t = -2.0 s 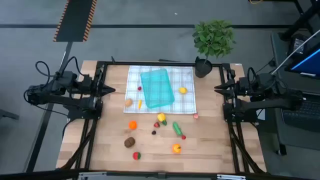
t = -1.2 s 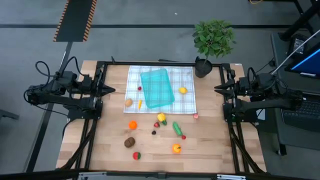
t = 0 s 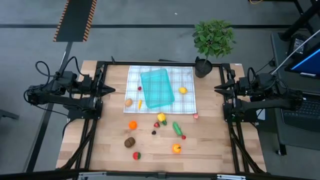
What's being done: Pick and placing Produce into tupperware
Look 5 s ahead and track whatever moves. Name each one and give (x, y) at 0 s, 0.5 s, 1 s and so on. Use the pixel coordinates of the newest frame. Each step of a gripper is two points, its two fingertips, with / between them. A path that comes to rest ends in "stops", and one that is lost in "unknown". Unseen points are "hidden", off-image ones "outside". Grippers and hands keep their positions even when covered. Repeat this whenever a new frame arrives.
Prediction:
robot's left gripper: (116, 90)/(116, 90) (116, 90)/(116, 90) (116, 90)/(116, 90) (116, 90)/(116, 90) (116, 90)/(116, 90) (116, 90)/(116, 90) (116, 91)/(116, 91) (129, 98)/(129, 98) (133, 100)/(133, 100) (134, 97)/(134, 97) (136, 98)/(136, 98)
robot's right gripper: (214, 90)/(214, 88) (214, 90)/(214, 88) (214, 90)/(214, 88) (214, 90)/(214, 88) (214, 90)/(214, 88) (214, 91)/(214, 88) (214, 90)/(214, 88) (201, 97)/(201, 94) (197, 97)/(197, 95) (197, 95)/(197, 93) (192, 97)/(192, 95)

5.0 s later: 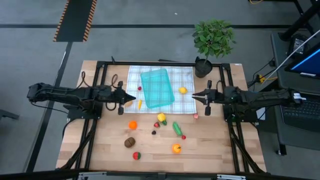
robot's left gripper: (136, 98)/(136, 98) (132, 96)/(132, 96) (131, 90)/(132, 95) (126, 97)/(127, 103) (126, 98)/(129, 103) (126, 101)/(129, 107) (128, 102)/(132, 107) (128, 99)/(132, 104) (129, 99)/(132, 104) (129, 98)/(134, 105) (130, 97)/(135, 104)

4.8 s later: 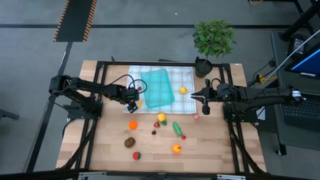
robot's left gripper: (129, 98)/(134, 105) (131, 97)/(136, 104) (129, 97)/(134, 104) (129, 97)/(134, 104) (130, 97)/(135, 104) (130, 99)/(133, 103) (128, 98)/(131, 102) (136, 91)/(139, 96) (139, 87)/(141, 92) (138, 92)/(139, 98) (139, 95)/(139, 101)
robot's right gripper: (191, 97)/(191, 95) (191, 97)/(191, 95) (191, 97)/(191, 95) (191, 97)/(191, 95) (191, 97)/(191, 95) (191, 97)/(191, 95) (191, 97)/(191, 95) (190, 98)/(191, 96) (187, 98)/(187, 96) (185, 98)/(185, 96) (187, 100)/(187, 97)

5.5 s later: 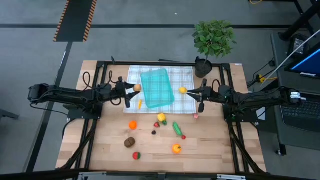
brown toy potato: (137, 88) (143, 80) (147, 76) (150, 77) (151, 77) (150, 79) hidden hidden (149, 80) stops
robot's left gripper: (138, 86)/(140, 91) (142, 79)/(145, 84) (150, 73)/(152, 78) (149, 77)/(151, 82) (151, 77)/(152, 82) (149, 78)/(150, 83) (148, 78)/(150, 83) (149, 76)/(150, 82) (152, 73)/(153, 80) (143, 85)/(144, 92) (137, 93)/(137, 100)

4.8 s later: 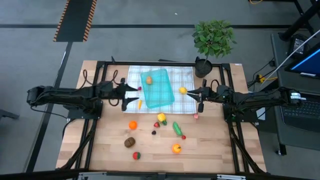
robot's right gripper: (187, 94)/(187, 92) (186, 96)/(188, 90) (185, 95)/(187, 87) (182, 93)/(183, 85) (182, 94)/(183, 87) (182, 94)/(183, 88) (182, 96)/(183, 89) (182, 94)/(183, 89) (181, 93)/(183, 87) (184, 87)/(186, 82) (182, 92)/(183, 86)

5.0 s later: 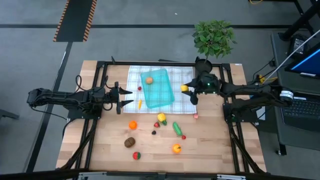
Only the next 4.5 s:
yellow toy lemon: (184, 89) (185, 92) (186, 89) (179, 86) (171, 83) (161, 80) (160, 83) (162, 80) (159, 78) (159, 76)
robot's right gripper: (182, 92)/(183, 86) (183, 96)/(183, 90) (184, 91)/(185, 85) (180, 91)/(181, 85) (167, 86)/(169, 80) (158, 82)/(160, 76) (159, 87)/(161, 82) (161, 84)/(163, 79) (158, 82)/(160, 76) (158, 81)/(160, 76)

